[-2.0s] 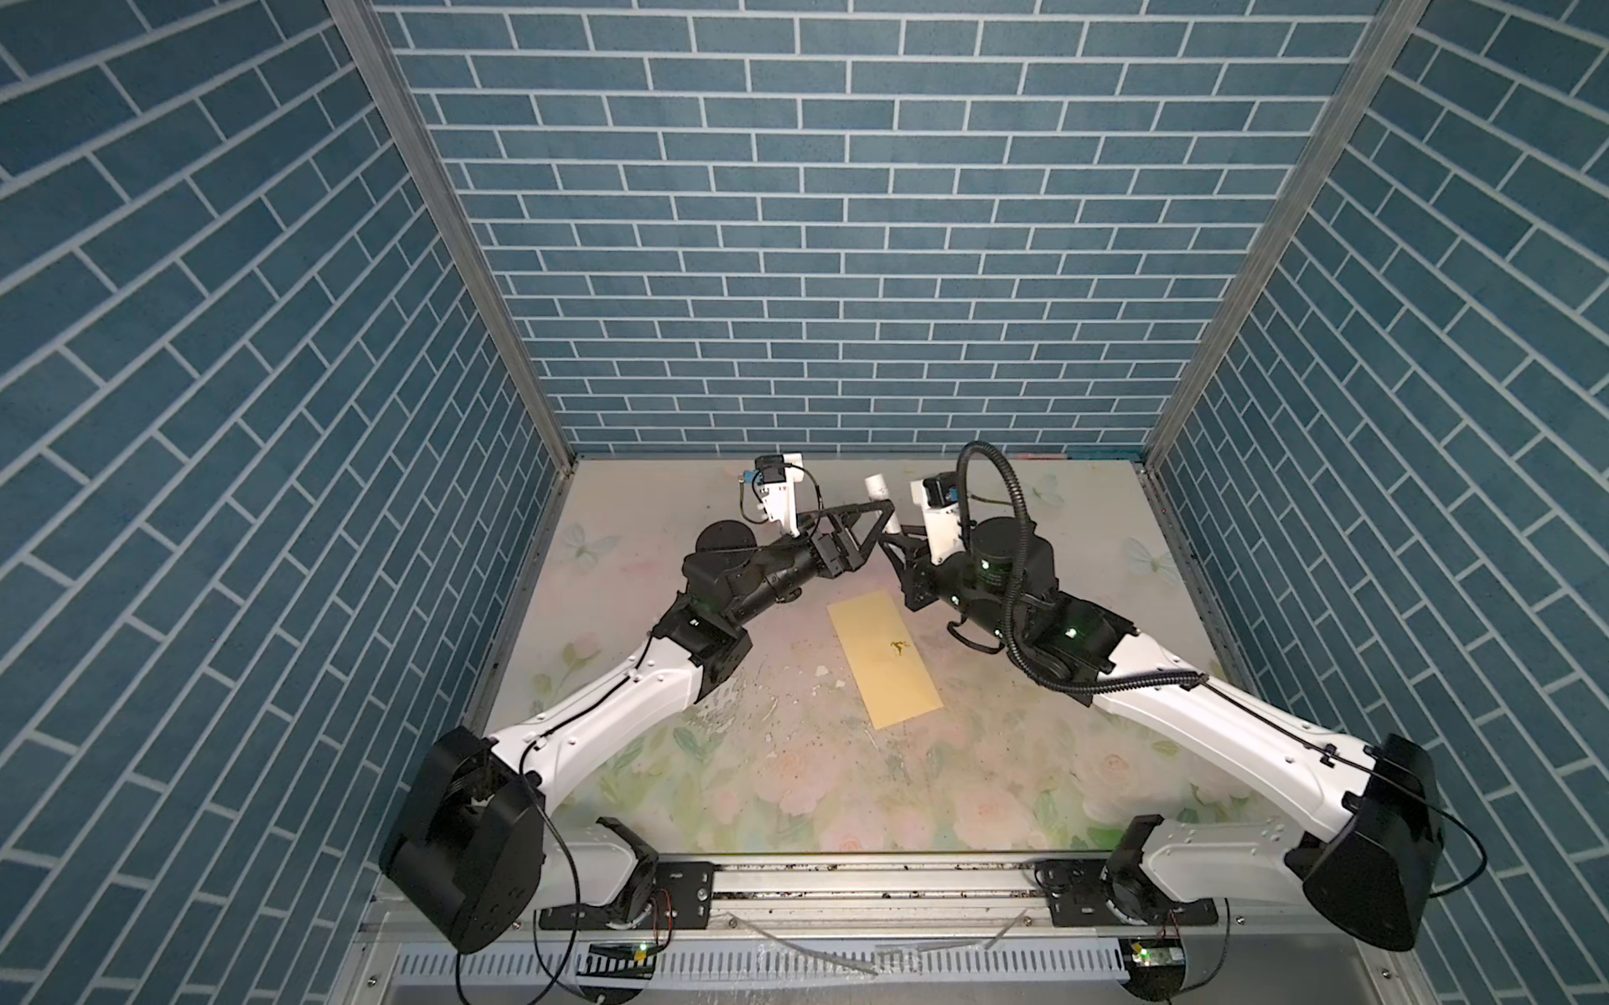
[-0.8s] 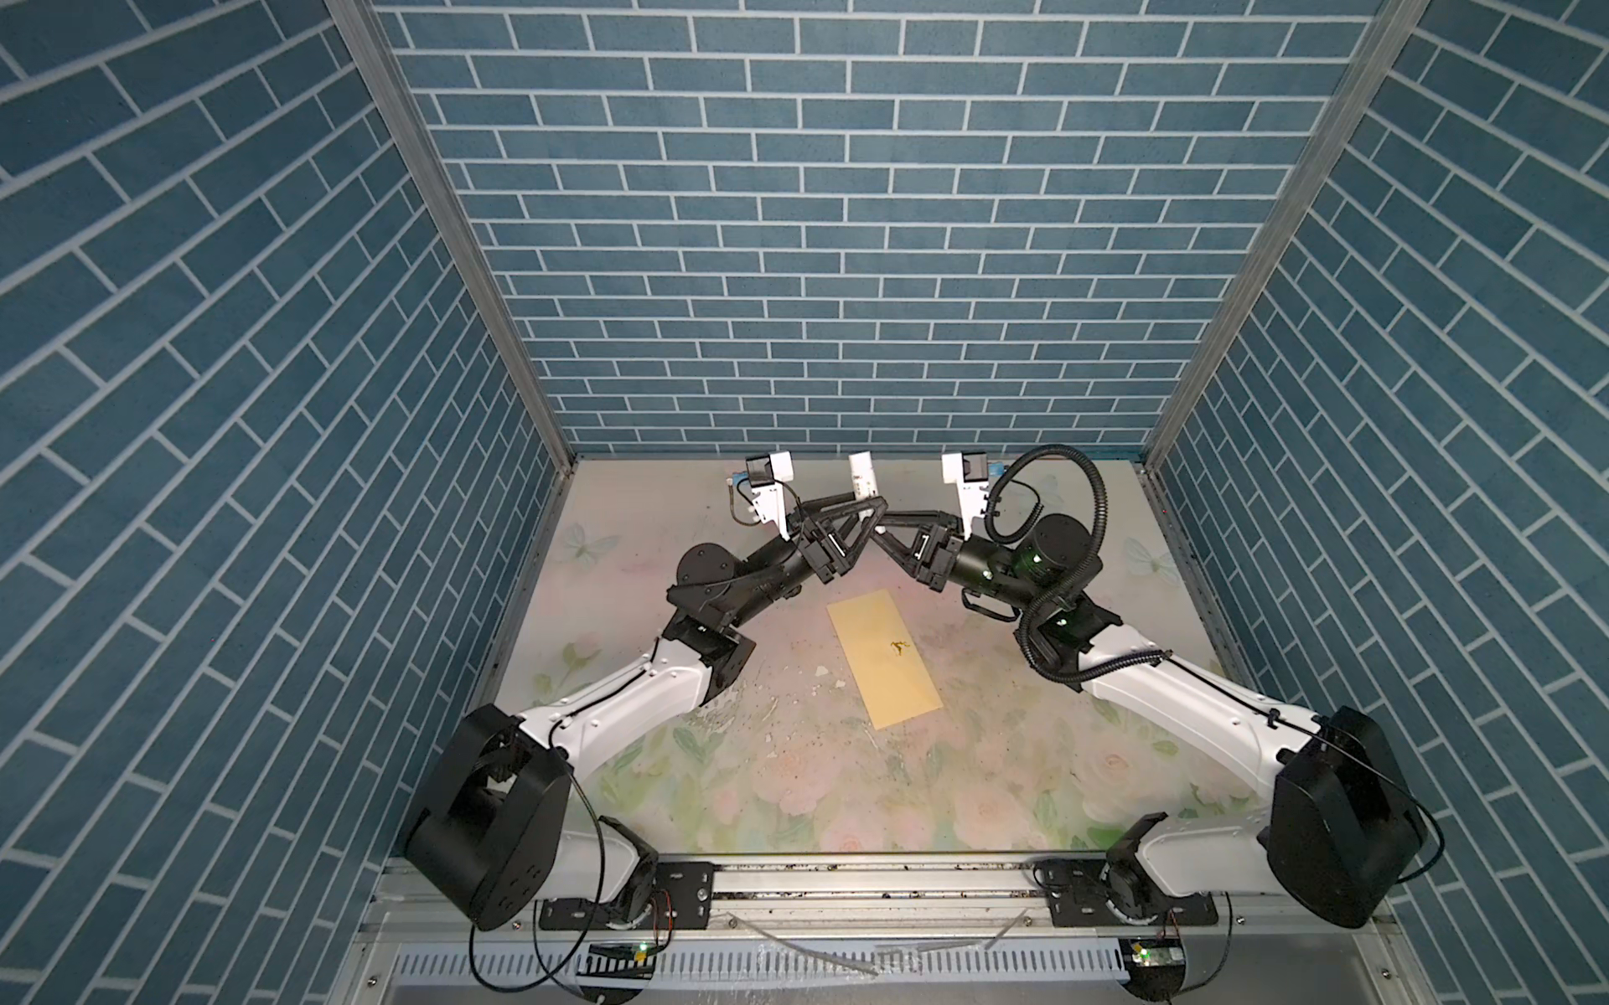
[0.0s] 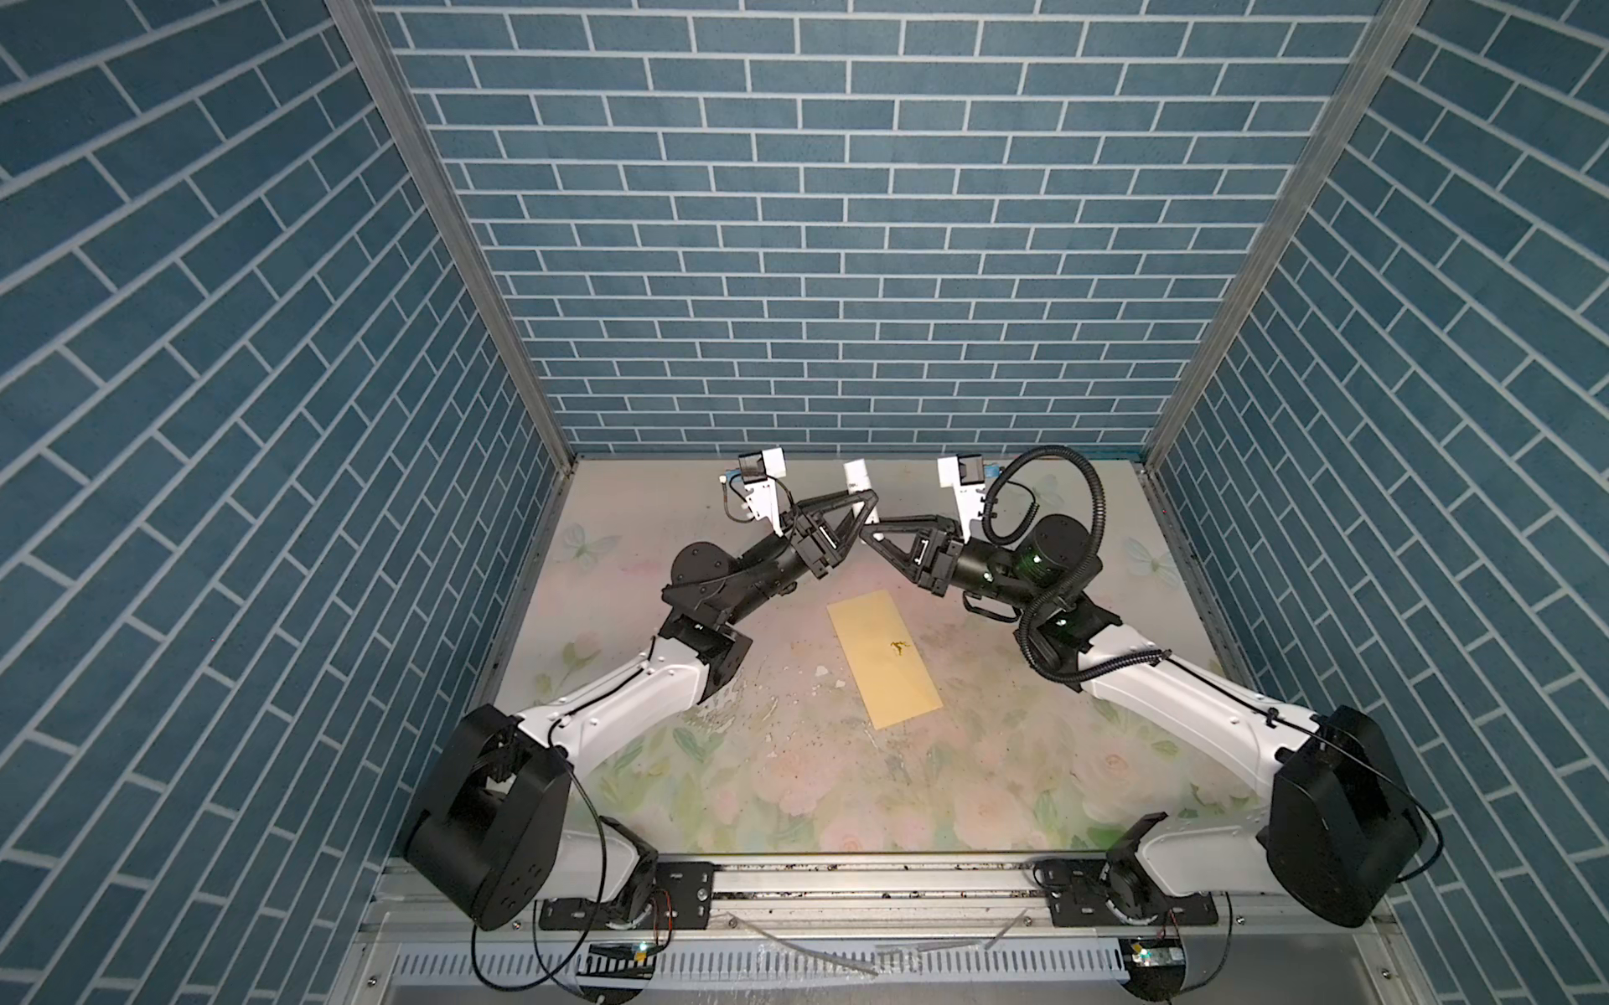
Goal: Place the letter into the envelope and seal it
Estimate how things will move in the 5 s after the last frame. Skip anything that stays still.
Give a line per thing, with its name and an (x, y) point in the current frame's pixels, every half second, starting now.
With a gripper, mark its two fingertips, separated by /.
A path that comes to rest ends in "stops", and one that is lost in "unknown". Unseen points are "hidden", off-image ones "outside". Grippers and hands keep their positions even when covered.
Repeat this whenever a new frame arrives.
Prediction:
white glue stick: (862, 495) (862, 500) (857, 502) (855, 502) (854, 499) (852, 498) (851, 503) (842, 509) (827, 527) (831, 541) (840, 555)
robot's left gripper: (866, 490)/(873, 495) (867, 494)/(872, 496) (861, 496)/(866, 497) (858, 492)/(863, 493) (858, 492)/(863, 493) (858, 492)/(863, 493) (855, 501)/(862, 501) (849, 506)/(859, 508) (826, 527)/(841, 534) (836, 551)/(851, 559) (839, 557)/(854, 566)
robot's right gripper: (863, 529)/(864, 525) (861, 534)/(862, 531) (858, 545)/(862, 540) (858, 546)/(862, 540) (856, 542)/(860, 537) (856, 533)/(857, 530) (850, 541)/(858, 537) (846, 546)/(865, 534) (951, 530)/(990, 522) (962, 572)/(1000, 568) (964, 585)/(993, 582)

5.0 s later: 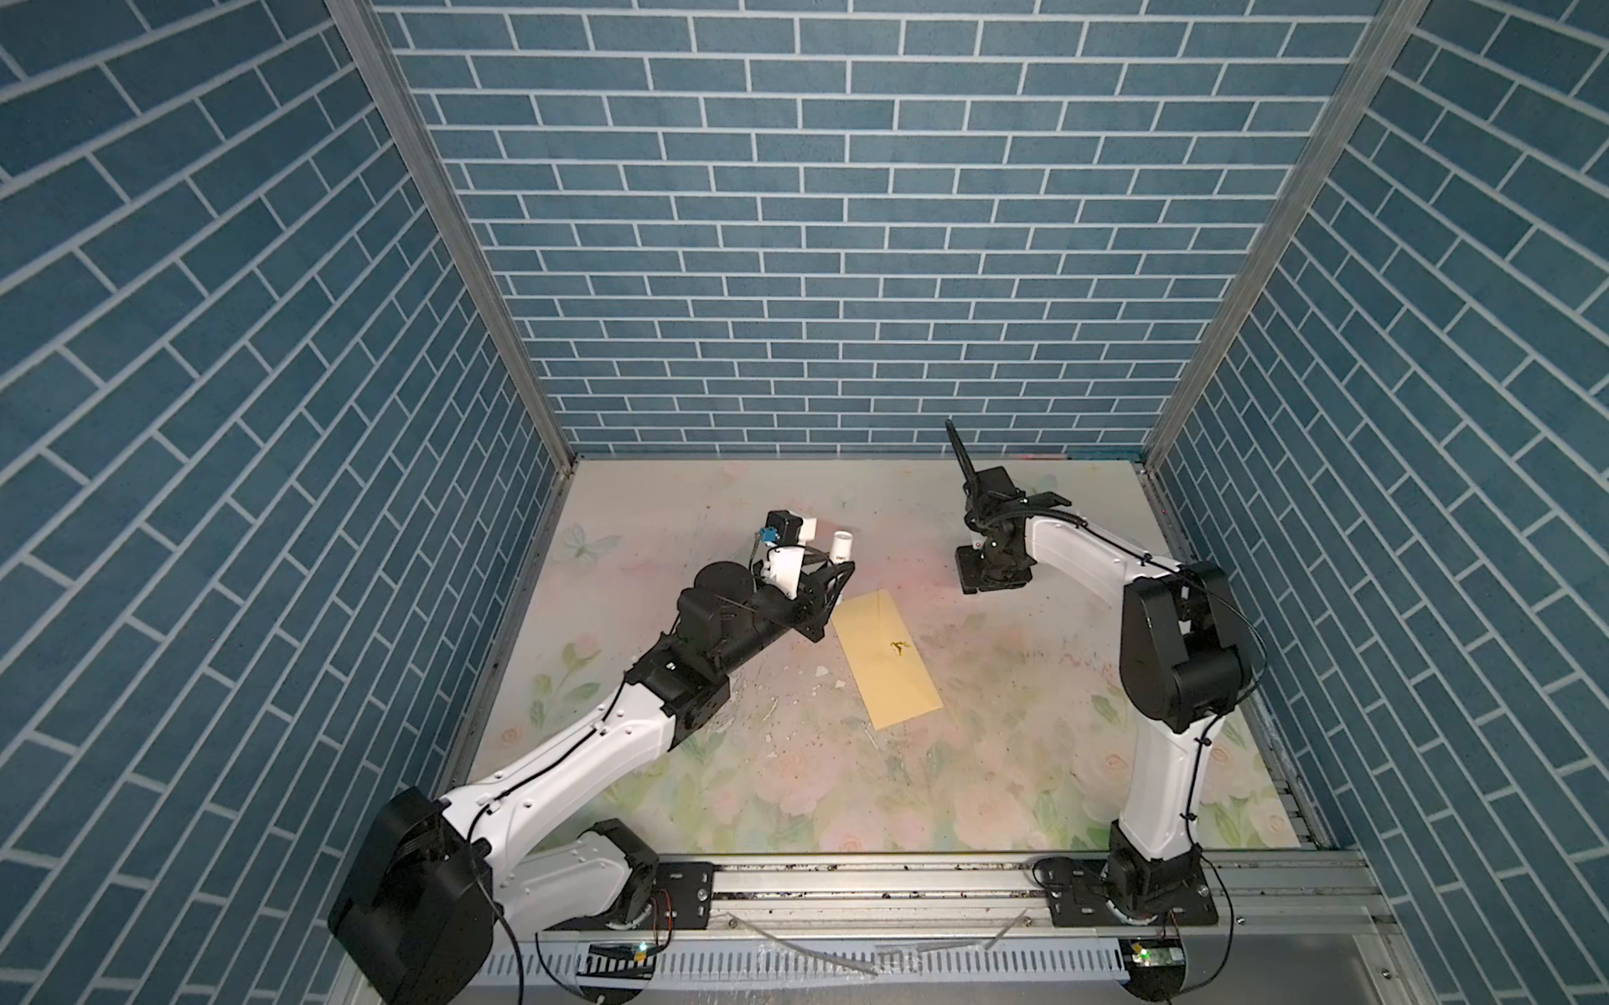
white glue stick: (840, 555) (840, 555) (842, 555) (850, 566) (860, 583) (867, 594) (875, 606) (875, 615) (872, 622) (866, 625) (858, 624)
robot's left gripper: (839, 557)/(854, 566) (841, 559)/(855, 568) (842, 559)/(856, 567) (847, 566)/(861, 576) (867, 579)/(877, 594) (886, 595)/(894, 612) (887, 598)/(895, 615) (886, 602)/(894, 620) (886, 607)/(894, 624) (879, 625)/(887, 641) (866, 634)/(876, 647)
robot's right gripper: (964, 585)/(993, 582) (964, 585)/(984, 583) (967, 585)/(981, 583) (972, 560)/(985, 559) (952, 539)/(961, 538) (913, 571)/(920, 568) (901, 582)/(907, 580) (894, 587)/(902, 584) (888, 598)/(897, 591) (875, 622)/(884, 614) (859, 628)/(868, 621)

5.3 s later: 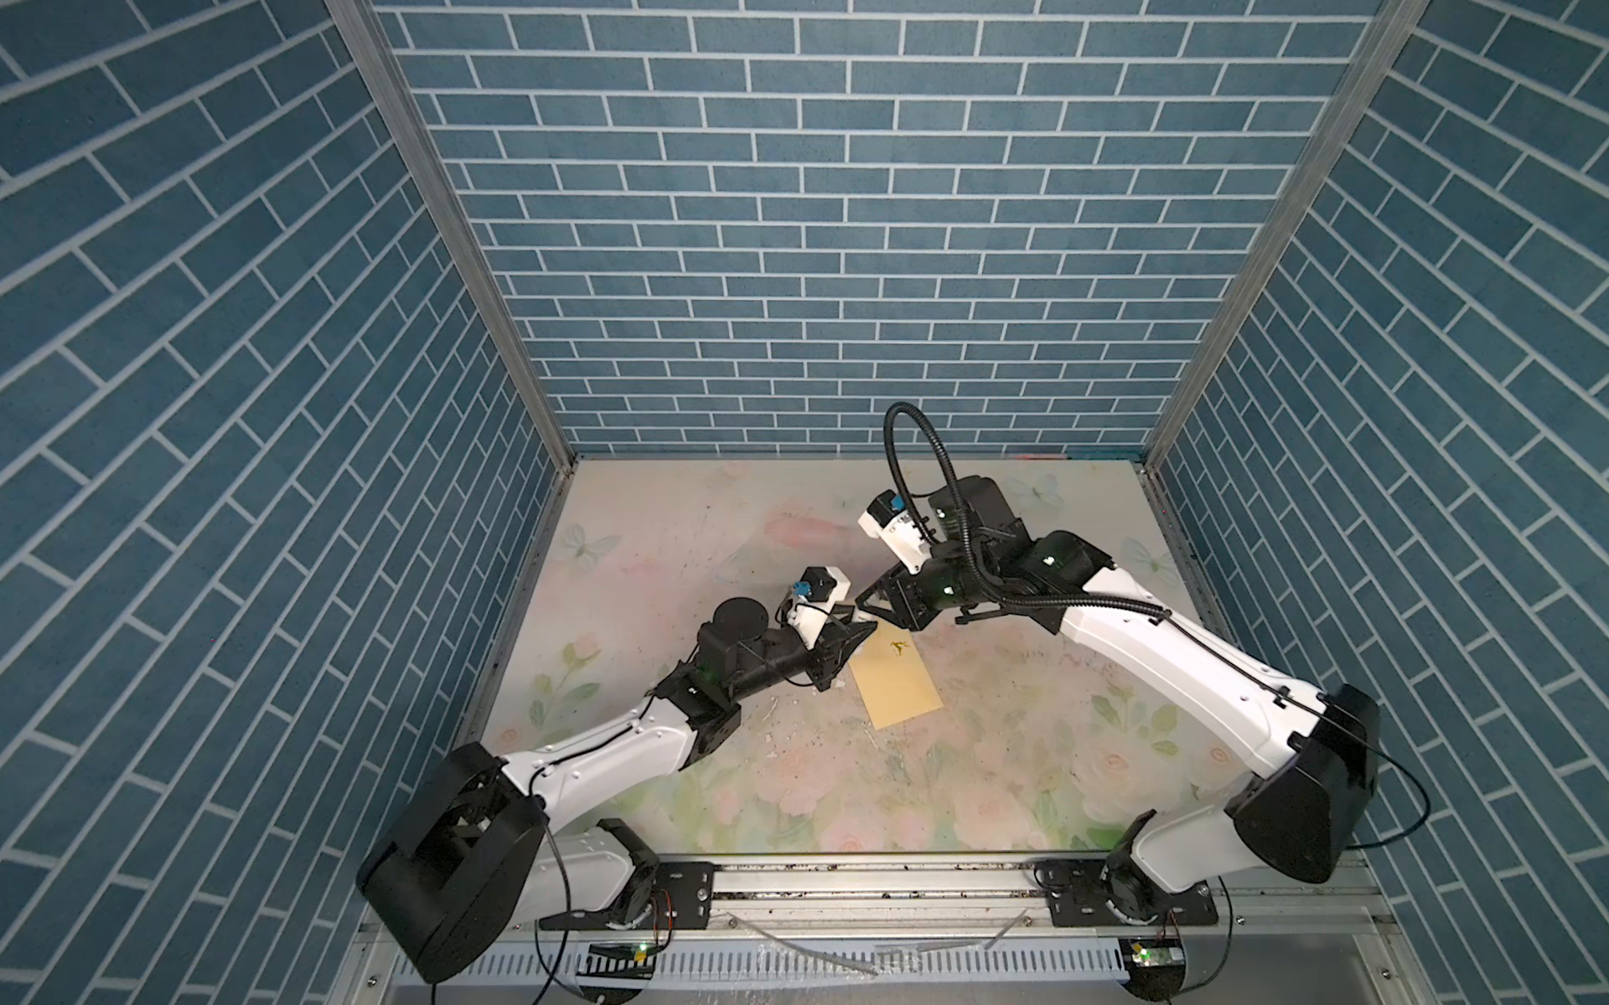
white glue stick: (852, 623) (809, 598) hidden (795, 678) stops
robot's left gripper: (865, 611)/(876, 624) (813, 592)/(828, 596) (789, 653)/(805, 651) (786, 672)/(802, 669) (786, 676)/(802, 673) (782, 674)/(810, 669) (765, 623)/(815, 610) (694, 623)/(752, 599) (687, 634)/(745, 609) stops
robot's right gripper: (857, 605)/(871, 594) (921, 570)/(969, 542) (961, 572)/(1014, 558) (951, 582)/(1003, 570) (949, 587)/(1000, 576) (943, 594)/(994, 583) (923, 616)/(978, 605) (844, 612)/(896, 586) (824, 625)/(872, 596) (826, 621)/(871, 590) (839, 617)/(884, 584)

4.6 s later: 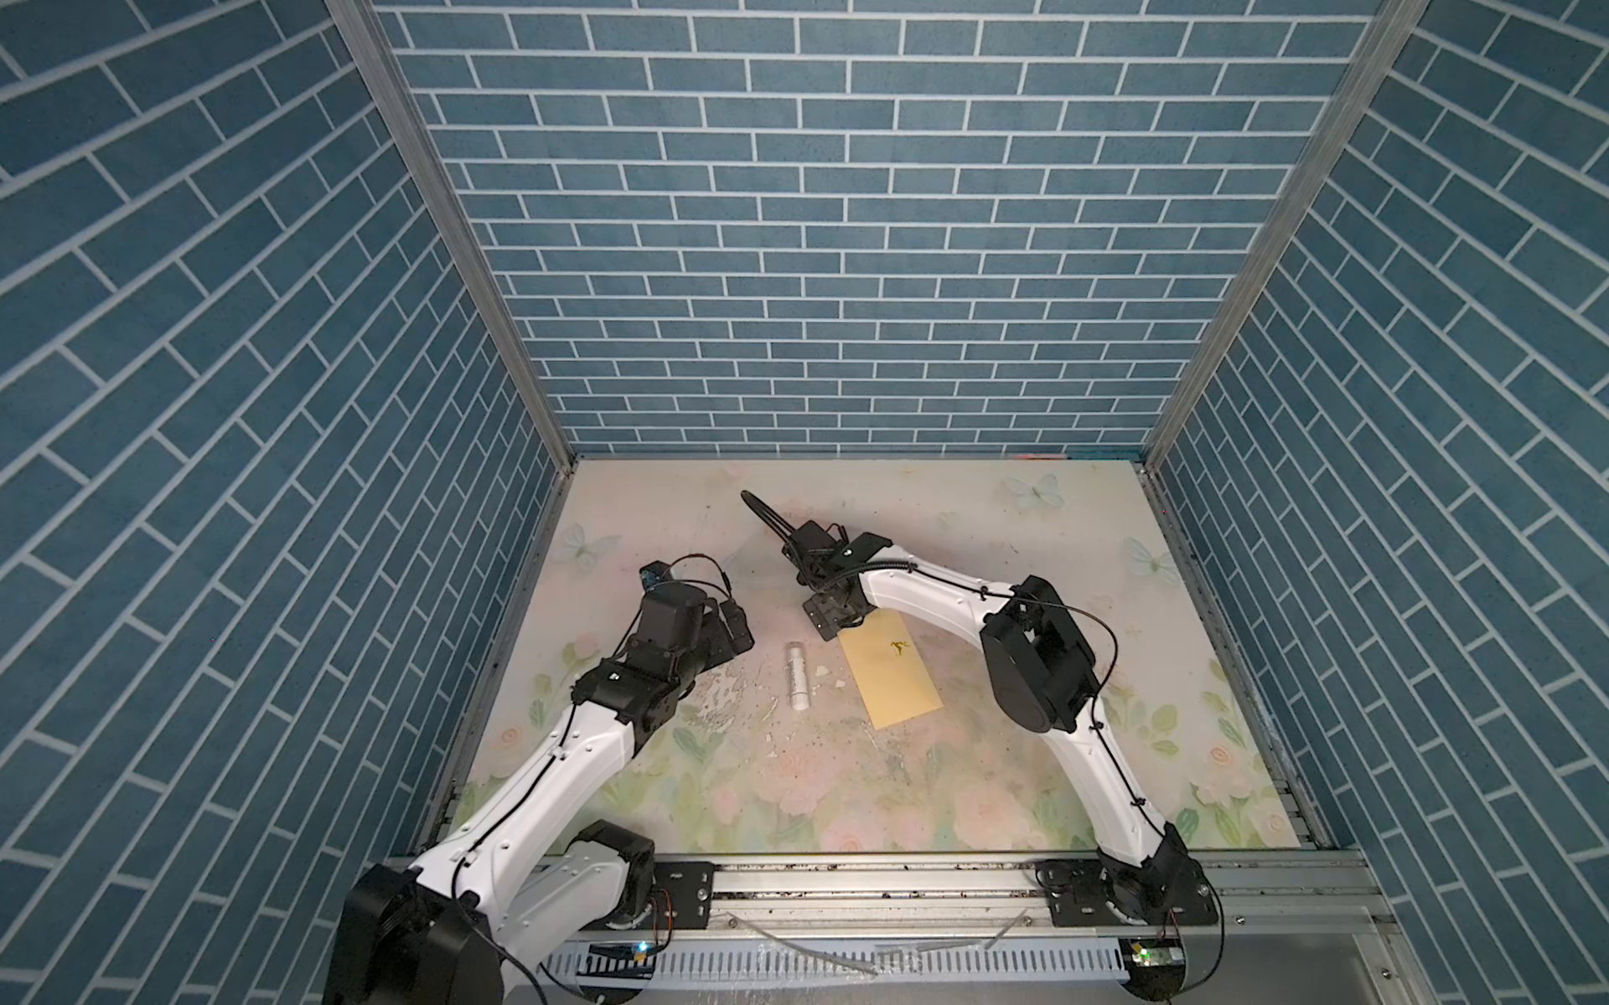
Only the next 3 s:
robot's left gripper: (685, 639)/(742, 614) (685, 639)/(743, 614) (680, 635)/(740, 613) (621, 603)/(691, 593) (604, 623)/(671, 614) (611, 604)/(677, 597) (613, 602)/(678, 596)
robot's right gripper: (829, 620)/(874, 588) (841, 617)/(885, 584) (841, 613)/(886, 582) (952, 523)/(1017, 514) (1080, 597)/(1149, 608) (1084, 601)/(1148, 613) (1070, 595)/(1131, 604)

